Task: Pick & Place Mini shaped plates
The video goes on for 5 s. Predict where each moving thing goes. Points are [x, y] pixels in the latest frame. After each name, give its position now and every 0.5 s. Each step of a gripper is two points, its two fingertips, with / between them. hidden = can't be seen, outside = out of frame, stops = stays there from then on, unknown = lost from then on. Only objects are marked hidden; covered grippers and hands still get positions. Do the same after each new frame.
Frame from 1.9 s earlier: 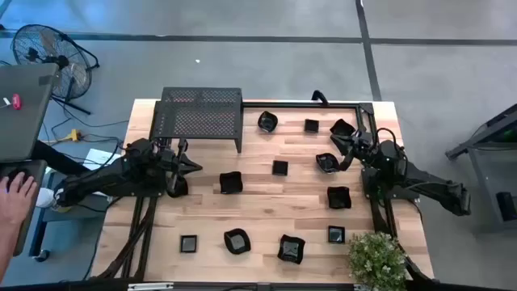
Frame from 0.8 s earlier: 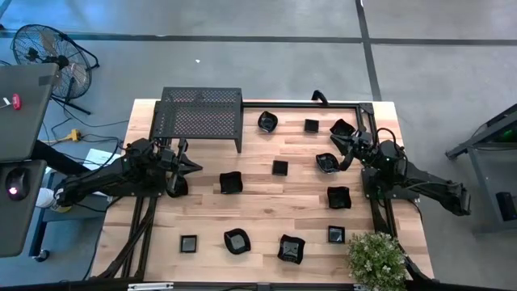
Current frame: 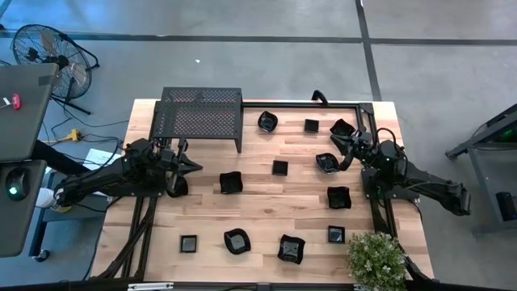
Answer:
black flared square dish: [231, 183] [231, 183] [231, 183] [231, 183] [231, 183] [231, 183] [231, 183] [229, 184] [236, 190] [240, 179] [225, 133]
robot's left gripper: [202, 169]/[202, 169] [197, 152]/[197, 152] [202, 150]/[202, 150] [216, 163]/[216, 163] [221, 179]/[222, 180] [220, 179]/[225, 182] [218, 180]/[225, 182] [221, 182]/[222, 182] [226, 186]/[226, 186] [243, 172]/[243, 172] [214, 120]/[214, 120]

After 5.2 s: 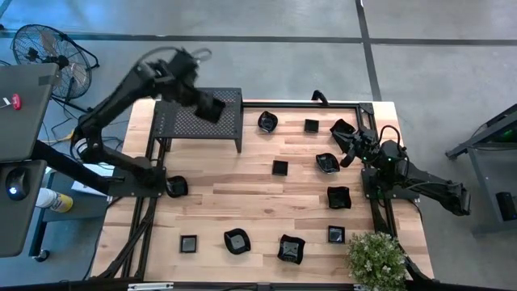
black flared square dish: [210, 109] [191, 84] [197, 85] [200, 90] [201, 94] stops
robot's left gripper: [200, 100]/[200, 100] [181, 82]/[181, 82] [192, 86]/[192, 86] [190, 88]/[190, 88] [189, 96]/[190, 95] [185, 92]/[190, 92] [233, 116]/[233, 117] [233, 141]/[233, 142] [235, 157]/[235, 157] [234, 159]/[234, 160] [232, 164]/[232, 164]
robot's right gripper: [332, 134]/[332, 134] [332, 133]/[333, 133] [332, 133]/[333, 133] [332, 134]/[332, 133] [332, 133]/[333, 133] [334, 132]/[334, 132] [323, 137]/[323, 137] [306, 153]/[306, 153] [299, 171]/[299, 171] [297, 184]/[297, 184] [297, 174]/[297, 174]

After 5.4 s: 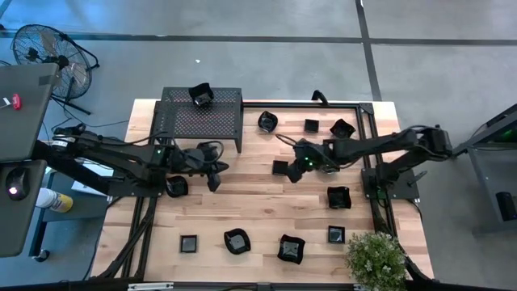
small black square plate: [279, 168] [279, 168] [279, 168] [270, 163] [253, 159] [250, 158] [241, 153] [220, 141] [199, 129] [186, 122] [183, 123]
robot's left gripper: [229, 166]/[229, 166] [228, 163]/[228, 164] [228, 163]/[228, 164] [233, 162]/[234, 164] [243, 153]/[245, 158] [244, 154]/[244, 155] [233, 145]/[233, 145] [181, 129]/[181, 129] [177, 125]/[177, 125] [177, 121]/[177, 121] [173, 123]/[174, 123]
robot's right gripper: [291, 167]/[291, 167] [285, 172]/[287, 172] [284, 170]/[285, 170] [274, 161]/[274, 161] [258, 154]/[258, 154] [257, 156]/[257, 156] [255, 155]/[257, 152] stops

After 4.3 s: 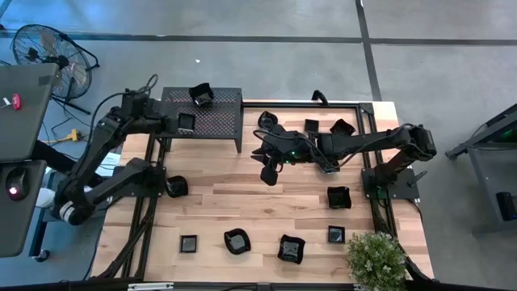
black rounded dish: [327, 163] [327, 163] [327, 163] hidden hidden [327, 163] [326, 163] [325, 164] [307, 166] [278, 169] [249, 172]
robot's left gripper: [179, 122]/[179, 122] [174, 123]/[174, 123] [169, 115]/[172, 115] [170, 116]/[170, 116] [174, 114]/[174, 114] [189, 112]/[189, 112] [215, 129]/[215, 129] [215, 133]/[215, 133] stops
robot's right gripper: [252, 156]/[253, 153] [252, 156]/[253, 153] [252, 157]/[253, 154] [277, 177]/[277, 177] [320, 164]/[320, 164] [331, 156]/[334, 155] [331, 156]/[335, 154] [330, 160]/[330, 160] [321, 154]/[322, 154] [286, 163]/[286, 163] [258, 173]/[258, 173]

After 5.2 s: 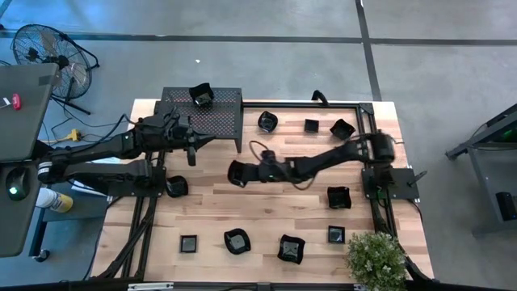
black rounded dish: [238, 174] [230, 177] [229, 178] [229, 178] [229, 178] [228, 178] [228, 171] [222, 145] [216, 120] stops
robot's left gripper: [216, 136]/[216, 136] [215, 139]/[215, 139] [215, 160]/[215, 160] [220, 178]/[220, 178] [217, 177]/[222, 177] [219, 177]/[219, 177] [221, 169]/[221, 169] [205, 122]/[205, 122] [209, 113]/[209, 113] stops
robot's right gripper: [246, 173]/[246, 173] [237, 177]/[240, 177] [247, 168]/[249, 167] [278, 164]/[278, 164] [288, 155]/[288, 155] [289, 152]/[289, 152] stops

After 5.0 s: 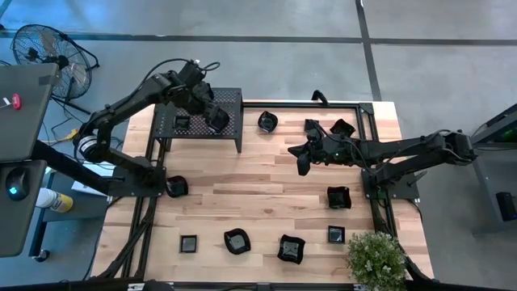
robot's left gripper: [209, 114]/[209, 114] [203, 107]/[206, 108] [220, 115]/[220, 115] [233, 146]/[233, 146] [232, 149]/[232, 149] [232, 149]/[232, 149] [232, 149]/[232, 149] [231, 155]/[231, 155] [231, 155]/[231, 155] [231, 155]/[231, 155] [226, 149]/[226, 149]
robot's right gripper: [288, 150]/[288, 150] [286, 150]/[286, 150] [295, 155]/[296, 155] [310, 179]/[310, 179] [324, 222]/[324, 220] [323, 240]/[323, 235] [298, 240]/[298, 233] [318, 232]/[318, 225] [334, 230]/[333, 224] [336, 231]/[336, 231] [331, 233]/[331, 233]

